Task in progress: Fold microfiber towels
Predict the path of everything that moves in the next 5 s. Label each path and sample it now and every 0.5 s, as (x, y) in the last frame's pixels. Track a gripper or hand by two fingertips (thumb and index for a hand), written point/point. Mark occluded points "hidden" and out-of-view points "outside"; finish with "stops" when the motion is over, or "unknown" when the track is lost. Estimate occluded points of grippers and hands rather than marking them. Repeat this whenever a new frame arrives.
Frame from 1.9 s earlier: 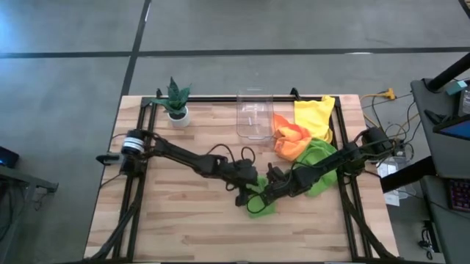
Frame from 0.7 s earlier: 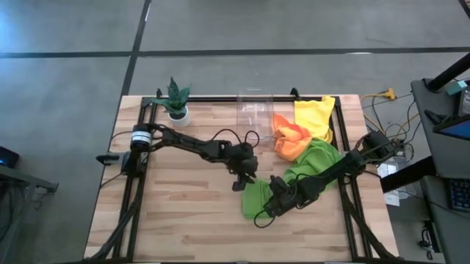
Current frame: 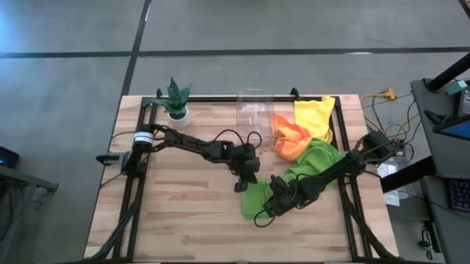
robot's left gripper: (256, 183)/(256, 183) (264, 181)/(264, 181) (265, 182)/(265, 182) (268, 185)/(268, 185) (272, 181)/(272, 184) (246, 184)/(246, 189) (249, 197)/(249, 202) stops
robot's right gripper: (270, 202)/(274, 199) (270, 202)/(274, 199) (270, 202)/(274, 199) (270, 201)/(273, 198) (270, 201)/(273, 198) (273, 208)/(277, 206) (268, 207)/(272, 205) (271, 208)/(275, 207) (268, 208)/(275, 209) (265, 199)/(274, 200) (263, 195)/(272, 196)

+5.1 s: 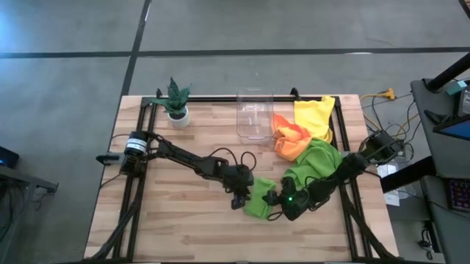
folded green microfiber towel: (261, 198) (261, 199) (261, 199) (262, 199) (263, 200) (261, 186) (256, 161) (253, 133) (253, 120) (253, 107) (254, 98)
robot's left gripper: (249, 194)/(250, 199) (252, 194)/(253, 199) (252, 199)/(253, 204) (253, 199)/(254, 204) (249, 195)/(250, 200) (240, 178)/(241, 183) (219, 161)/(221, 166) (208, 165)/(209, 170) (209, 168)/(210, 173) stops
robot's right gripper: (262, 195)/(271, 196) (262, 196)/(271, 197) (262, 200)/(270, 199) (265, 201)/(270, 200) (267, 202)/(268, 202) (265, 194)/(265, 193) (260, 160)/(260, 160) (255, 133)/(256, 133) (253, 113)/(253, 113) (254, 108)/(254, 108) (254, 97)/(254, 97)

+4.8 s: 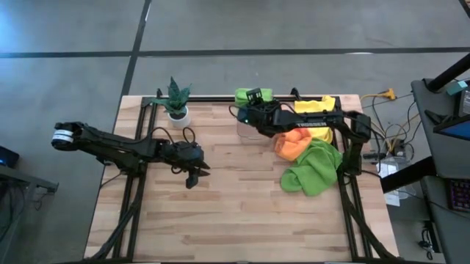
folded green microfiber towel: (253, 98) (256, 99) (247, 102) (250, 103) (251, 106) (251, 108) (251, 109) (251, 111) stops
robot's left gripper: (209, 169)/(210, 174) (209, 169)/(210, 174) (210, 169)/(210, 174) (207, 172)/(207, 177) (207, 172)/(207, 177) (207, 172)/(207, 176) (208, 172)/(208, 176) (214, 168)/(214, 173) (215, 168)/(215, 173) (215, 167)/(216, 172) (215, 163)/(216, 167)
robot's right gripper: (254, 98)/(254, 98) (256, 99)/(257, 99) (247, 103)/(247, 103) (252, 104)/(252, 104) (250, 108)/(250, 108) (249, 107)/(250, 109) (247, 105)/(249, 110) (251, 94)/(253, 99) (242, 99)/(245, 97) (255, 111)/(256, 104) (251, 107)/(252, 100)

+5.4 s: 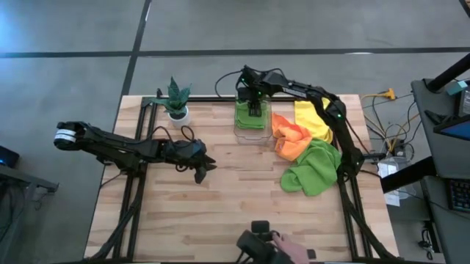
folded green microfiber towel: (251, 113) (251, 112) (252, 111) (252, 113) (253, 119) (253, 122) (252, 122) (252, 124) (252, 123) (255, 125) (256, 125)
human hand: (276, 246)/(274, 234) (276, 243)/(274, 232) (275, 251)/(273, 240) (272, 263)/(272, 254) outside outside (268, 263)/(265, 257) (267, 263)/(264, 259) (286, 261)/(282, 253) (292, 263)/(290, 254) outside
robot's left gripper: (215, 162)/(216, 166) (215, 162)/(217, 167) (215, 162)/(217, 167) (215, 163)/(217, 167) (216, 163)/(218, 167) (216, 163)/(218, 167) (216, 163)/(218, 167) (217, 163)/(219, 167) (219, 163)/(220, 167) (225, 162)/(226, 166) (227, 151)/(229, 155)
robot's right gripper: (250, 105)/(250, 99) (251, 97)/(251, 96) (252, 91)/(252, 91) (252, 111)/(252, 111) (252, 124)/(252, 124) (252, 129)/(252, 126) (244, 122)/(244, 117) (244, 129)/(243, 125) (259, 117)/(259, 112) (267, 123)/(267, 119) (257, 125)/(257, 121)

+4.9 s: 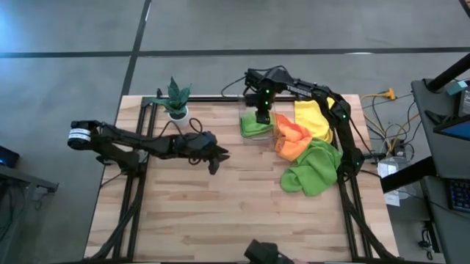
folded green microfiber towel: (256, 125) (257, 125) (258, 124) (257, 125) (252, 125) (247, 125) (246, 124) stops
clear plastic container: (257, 119) (257, 119) (258, 119) (257, 119) (253, 119) (249, 120) stops
robot's left gripper: (228, 152)/(229, 156) (237, 135)/(238, 140) (254, 122)/(255, 126) (261, 121)/(261, 125) (253, 125)/(253, 127) (237, 129)/(237, 130) (246, 124)/(246, 126) (248, 128)/(248, 129) (238, 124)/(238, 124) (236, 110)/(236, 110) (217, 119)/(217, 119)
robot's right gripper: (258, 121)/(258, 118) (257, 119)/(258, 116) (266, 123)/(267, 119) (268, 138)/(269, 133) (259, 139)/(259, 135) (256, 136)/(257, 131) (255, 139)/(256, 134) (256, 142)/(256, 137) (256, 142)/(256, 137) (250, 117)/(251, 112) (246, 121)/(246, 117)

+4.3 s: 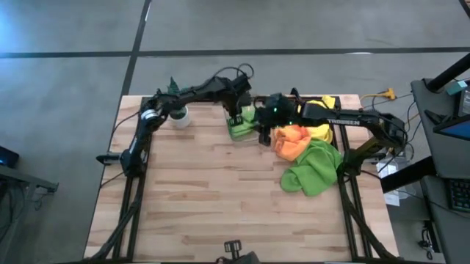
human hand: outside outside outside (266, 261)/(268, 251) outside outside outside (264, 262)/(261, 254) (260, 263)/(256, 259) (267, 260)/(265, 252) (277, 261)/(275, 253)
robot's left gripper: (238, 114)/(238, 114) (228, 114)/(228, 114) (206, 125)/(206, 125) (201, 126)/(201, 126) (201, 126)/(201, 126) (202, 125)/(202, 125) (204, 125)/(204, 125) (212, 132)/(212, 132) (213, 133)/(213, 133) (215, 131)/(215, 131) (220, 135)/(220, 135)
robot's right gripper: (250, 127)/(251, 122) (246, 118)/(247, 114) (245, 125)/(245, 121) (245, 113)/(247, 109) (241, 129)/(242, 125) (242, 122)/(244, 118) (243, 120)/(244, 116) (241, 121)/(240, 116) (236, 126)/(236, 122) (235, 116)/(236, 113) (255, 112)/(255, 112)

